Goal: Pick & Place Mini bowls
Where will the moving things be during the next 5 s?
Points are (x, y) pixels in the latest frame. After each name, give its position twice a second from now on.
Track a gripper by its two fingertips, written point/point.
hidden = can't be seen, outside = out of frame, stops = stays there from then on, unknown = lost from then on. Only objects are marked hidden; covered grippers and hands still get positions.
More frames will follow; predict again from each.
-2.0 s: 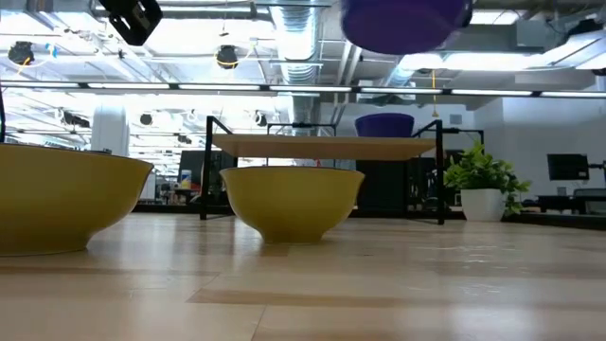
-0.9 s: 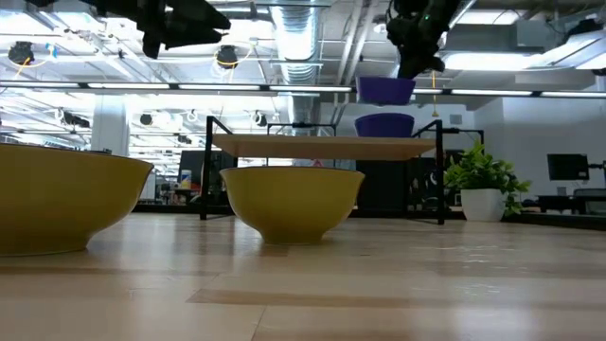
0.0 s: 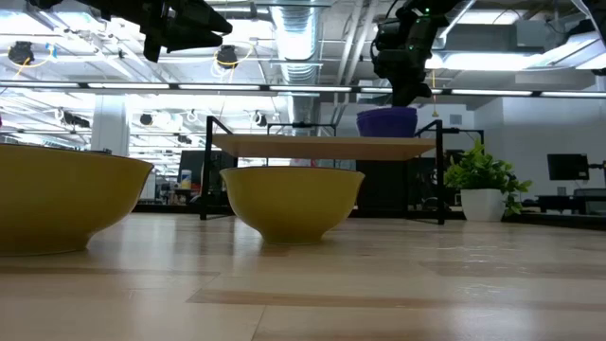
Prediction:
robot's left gripper: (225, 39)/(230, 27) (225, 39)/(230, 27) (228, 34)/(232, 21) (229, 34)/(229, 15) (208, 22)/(206, 0) (172, 59)/(169, 40) (155, 63)/(148, 42) (155, 56)/(148, 34) (139, 45)/(128, 19) (127, 30)/(113, 2) (131, 25)/outside
robot's right gripper: (393, 114)/(394, 115) (391, 114)/(394, 116) (389, 103)/(391, 105) (385, 45)/(387, 48) outside/(360, 4) outside (321, 22)/(323, 29) (324, 66)/(324, 74) (305, 77)/(305, 84) (311, 143)/(311, 148) (307, 161)/(308, 165)

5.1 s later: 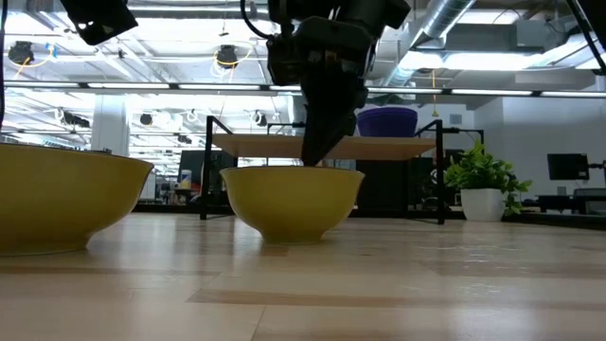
yellow bowl: (292, 203) (292, 203) (290, 203) (289, 203) (289, 203) (289, 203) (292, 203) (298, 200) (288, 153) (293, 104) (290, 69)
robot's left gripper: (131, 24)/outside (132, 23)/outside (132, 22)/outside (133, 23)/outside (133, 22)/outside (134, 19)/outside (135, 19)/outside (135, 18)/outside (135, 18)/outside (135, 17)/outside (144, 21)/outside
robot's right gripper: (307, 161)/(308, 165) (312, 168)/(313, 171) (319, 182)/(320, 185) (314, 179)/(315, 182) (311, 177)/(314, 183) (319, 195)/(322, 201) (313, 193)/(315, 197) (313, 188)/(313, 189) (298, 152)/(298, 152) (300, 114)/(300, 114) (300, 81)/(300, 81)

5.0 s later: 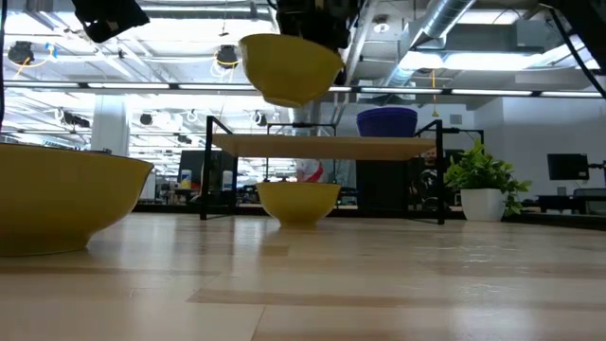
yellow bowl: (290, 69) (287, 69) (289, 81) (285, 84) (274, 112) (278, 114) (279, 121) stops
robot's left gripper: (144, 21)/outside (169, 38)/(164, 16) (186, 51)/(186, 32) (194, 51)/(196, 33) (195, 49)/(196, 30) stops
robot's right gripper: (300, 81)/(300, 81) (299, 75)/(299, 75) (304, 82)/(304, 82) (302, 84)/(302, 84) (292, 107)/(292, 108) (299, 111)/(299, 111) (297, 119)/(297, 119) (297, 119)/(298, 120) (296, 119)/(300, 121) (295, 118)/(301, 122) (293, 117)/(304, 124)

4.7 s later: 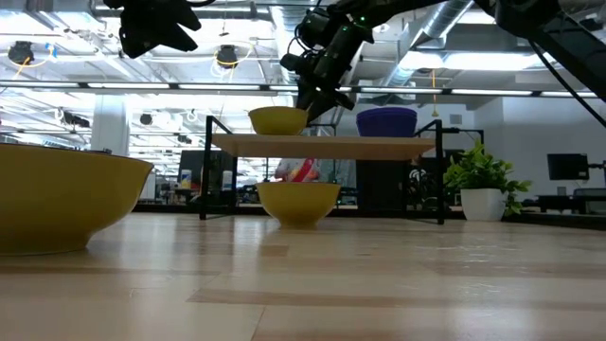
robot's left gripper: (194, 47)/(195, 27) (194, 47)/(194, 27) (194, 47)/(194, 27) (191, 43)/(190, 21) (188, 41)/(188, 18) (176, 30)/(174, 5) (165, 33)/(162, 7) (162, 40)/(159, 13) (142, 50)/(132, 23) (158, 89)/(141, 65) (86, 112)/(57, 91)
robot's right gripper: (295, 118)/(302, 123) (295, 118)/(306, 125) (299, 102)/(309, 108) (299, 76)/(308, 82) (299, 73)/(305, 78) (301, 68)/(307, 73) (302, 60)/(306, 66) (297, 25)/(300, 35) outside outside outside

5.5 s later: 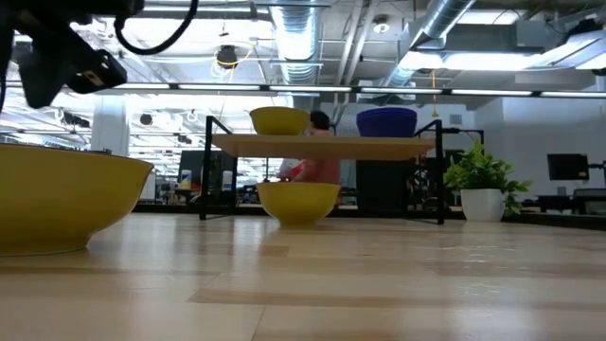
yellow bowl: (59, 197) (59, 197) (59, 197) (59, 197) (59, 197) (60, 196) (62, 194) (159, 67) (253, 14) (279, 38) (280, 81)
robot's left gripper: (30, 105)/outside (16, 105)/outside (19, 106)/outside (31, 104)/outside (101, 144)/(71, 125) (102, 190)/(81, 182) (82, 196)/(79, 194) (153, 102)/(153, 101) (255, 25)/(256, 24) (260, 48)/(261, 48) (264, 96)/(265, 95)
robot's right gripper: outside outside outside outside outside outside outside/(336, 2) outside outside outside (374, 9)/(374, 9)

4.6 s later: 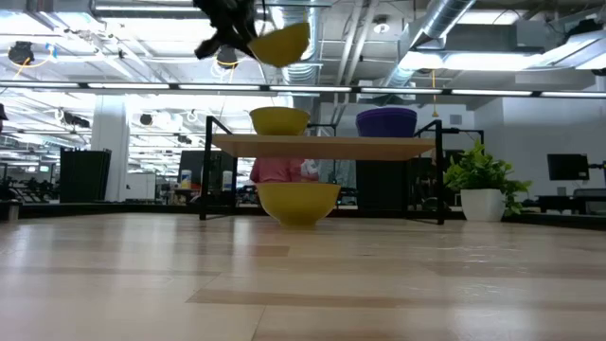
yellow bowl: (281, 45) (280, 90) (277, 95) (276, 106) (278, 110) (281, 114) stops
robot's left gripper: (263, 58)/(264, 58) (263, 99)/(263, 99) (259, 105)/(260, 104) (257, 116)/(258, 115) (260, 114)/(265, 111) (260, 115)/(265, 111) (260, 113)/(266, 110) (263, 102)/(270, 97) (282, 79)/(289, 70) outside outside
robot's right gripper: outside (371, 10)/(371, 11) (365, 6)/(365, 6) (365, 4)/(365, 4) (367, 5)/(367, 5) (368, 3)/(368, 3) (368, 3)/(368, 3) (368, 3)/(368, 3) (366, 5)/(366, 5) (366, 51)/(365, 55) (332, 65)/(332, 68)

